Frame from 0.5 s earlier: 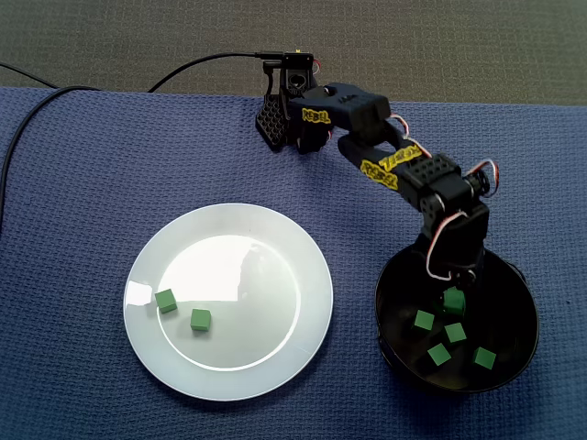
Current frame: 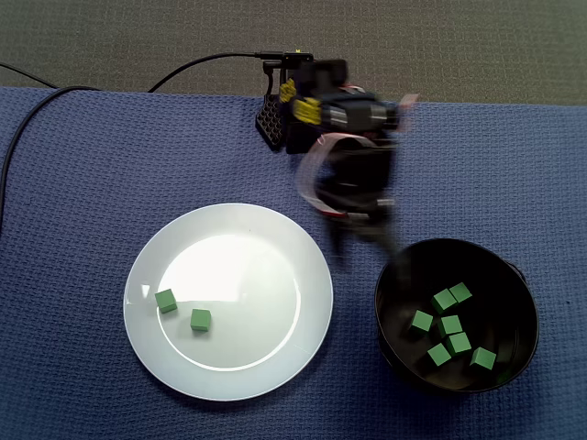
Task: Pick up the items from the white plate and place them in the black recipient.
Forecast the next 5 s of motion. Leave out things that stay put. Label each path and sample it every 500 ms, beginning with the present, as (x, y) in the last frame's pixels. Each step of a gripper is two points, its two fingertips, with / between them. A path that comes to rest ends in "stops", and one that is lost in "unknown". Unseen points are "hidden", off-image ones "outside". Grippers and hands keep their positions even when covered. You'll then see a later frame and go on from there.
green cube: (201, 320) hidden hidden hidden hidden hidden (345, 210) (477, 289) (475, 329) stops
gripper: (342, 264)/(385, 303) (208, 272)/(185, 327) (205, 291)/(187, 351) (206, 298)/(199, 340) (201, 303)/(200, 311) (166, 279)/(165, 282) (364, 204)/(367, 203) (468, 297)/(472, 296) (399, 272)/(438, 277) (176, 202)/(184, 237) (150, 251)/(158, 302)

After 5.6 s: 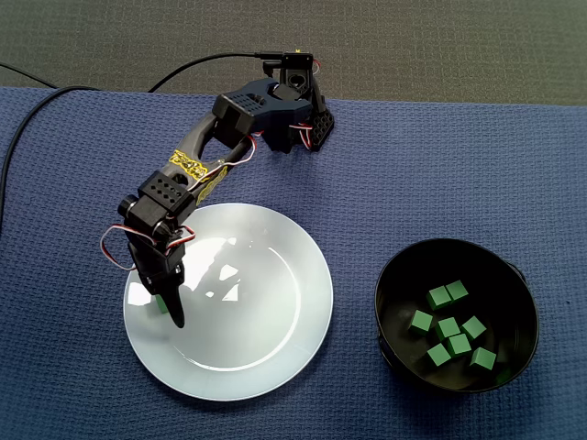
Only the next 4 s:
green cube: (166, 301) (166, 299) (153, 278) (211, 221) (397, 246) (456, 297) (448, 307) stops
gripper: (157, 279)/(165, 318) (155, 285)/(160, 306) (152, 289)/(152, 291) (135, 205)/(134, 206) (459, 249)/(463, 247) (450, 325)/(460, 323) (372, 248)/(409, 241) (287, 216)/(303, 218) (285, 199)/(285, 199)

